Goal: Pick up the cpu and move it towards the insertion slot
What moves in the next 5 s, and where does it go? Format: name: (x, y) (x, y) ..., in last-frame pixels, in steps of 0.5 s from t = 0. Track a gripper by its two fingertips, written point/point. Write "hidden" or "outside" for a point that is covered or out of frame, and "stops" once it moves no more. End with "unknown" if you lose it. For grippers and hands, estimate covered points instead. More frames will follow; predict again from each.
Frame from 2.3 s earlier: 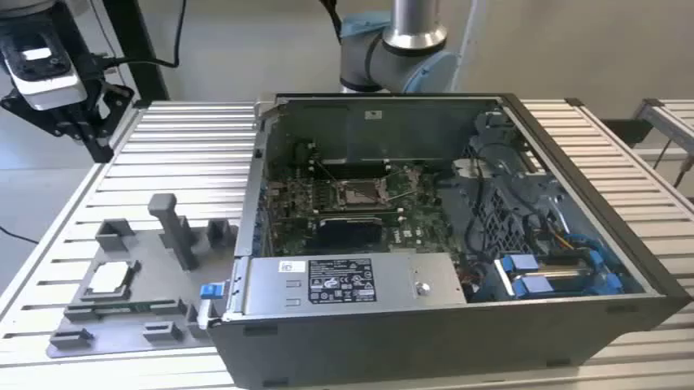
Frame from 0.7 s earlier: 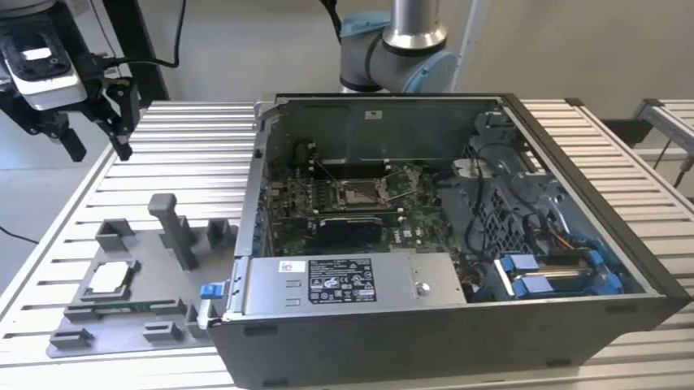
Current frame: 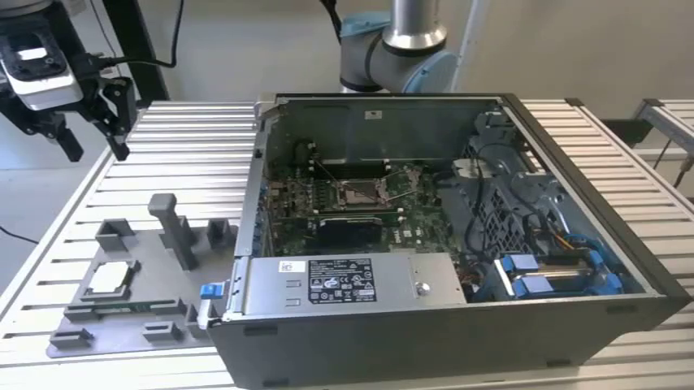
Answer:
black two-finger gripper: (76, 160)/(121, 159) (71, 161)/(117, 160) (69, 162)/(115, 161) (69, 165)/(115, 164) (70, 166)/(116, 164) (71, 167)/(117, 166) (72, 169)/(117, 167) (73, 172)/(118, 171) (75, 175)/(119, 174) (76, 179)/(120, 177) (78, 182)/(122, 181)

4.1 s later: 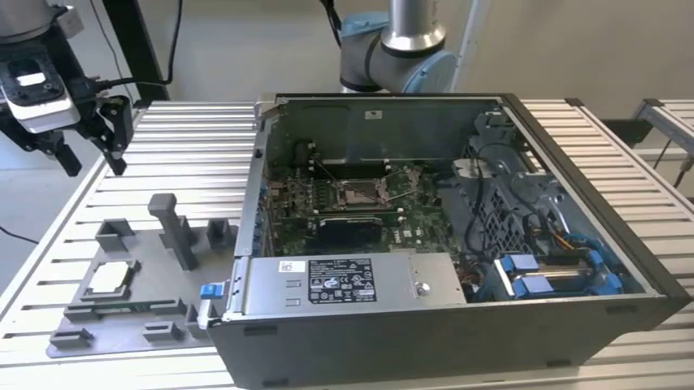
black two-finger gripper: (75, 175)/(119, 174) (77, 179)/(121, 178) (79, 183)/(122, 182) (81, 187)/(123, 186) (82, 190)/(124, 189) (84, 193)/(126, 192) (85, 197)/(127, 196) (86, 201)/(129, 200) (84, 204)/(126, 203) (80, 207)/(123, 206) (76, 211)/(119, 209)

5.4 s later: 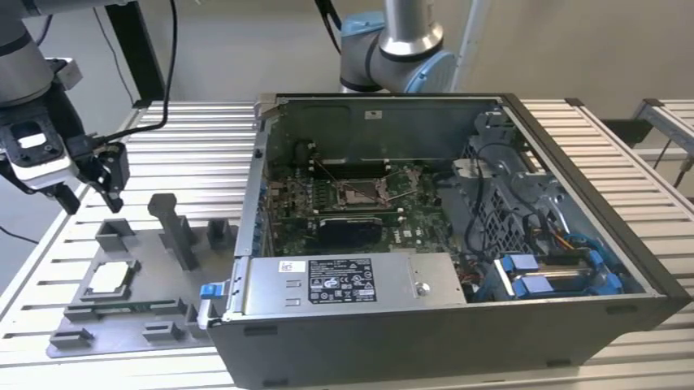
black two-finger gripper: (73, 213)/(116, 211) (71, 214)/(115, 213) (69, 216)/(113, 215) (67, 219)/(112, 217) (66, 221)/(110, 219) (65, 223)/(109, 221) (64, 227)/(108, 225) (63, 232)/(107, 230) (62, 236)/(107, 234) (64, 241)/(109, 239) (65, 242)/(109, 240)

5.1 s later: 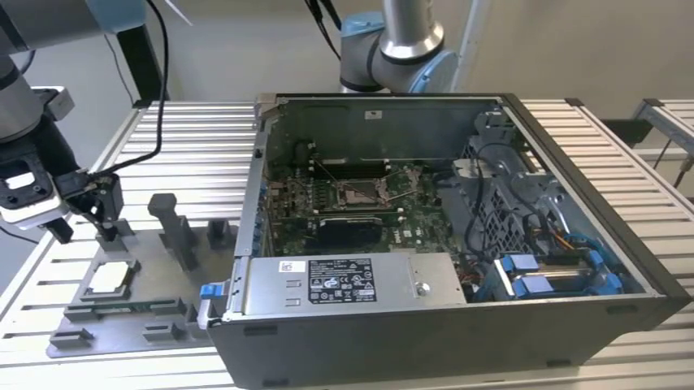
black two-finger gripper: (65, 243)/(110, 241) (63, 243)/(112, 240) (62, 243)/(113, 239) (63, 244)/(114, 242) (66, 248)/(115, 246) (68, 252)/(118, 250) (71, 257)/(121, 255) (74, 261)/(122, 259) (76, 265)/(124, 263) (78, 268)/(125, 265) (79, 270)/(126, 268)

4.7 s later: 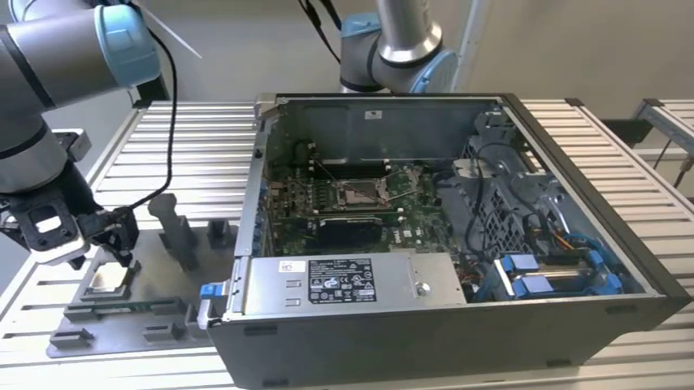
black two-finger gripper: (78, 269)/(126, 266) (79, 272)/(127, 269) (80, 275)/(128, 273) (82, 278)/(128, 276) (83, 280)/(129, 278) (83, 281)/(130, 279) stops

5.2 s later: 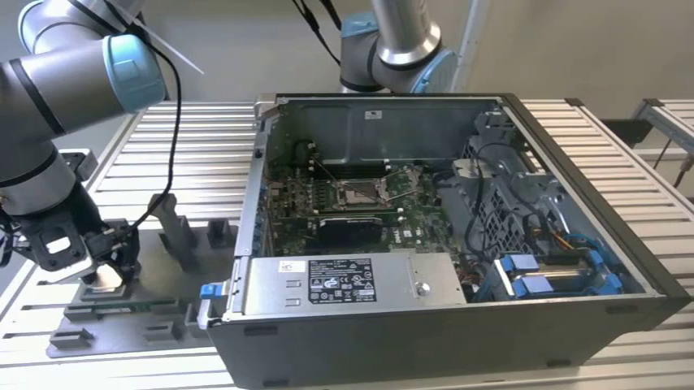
silver square CPU: (106, 277) (103, 273) (100, 269) (97, 265) (93, 261) (90, 257) (85, 252) (81, 247) (77, 241) (74, 236) (71, 231)
black two-finger gripper: (89, 282)/(125, 280) (86, 278)/(122, 276) (83, 274)/(120, 272) (80, 271)/(117, 268) (77, 267)/(115, 265) (74, 263)/(112, 261) (69, 259)/(109, 256) (64, 253)/(105, 251) (60, 247)/(101, 245) (56, 242)/(97, 239) (52, 236)/(94, 234)

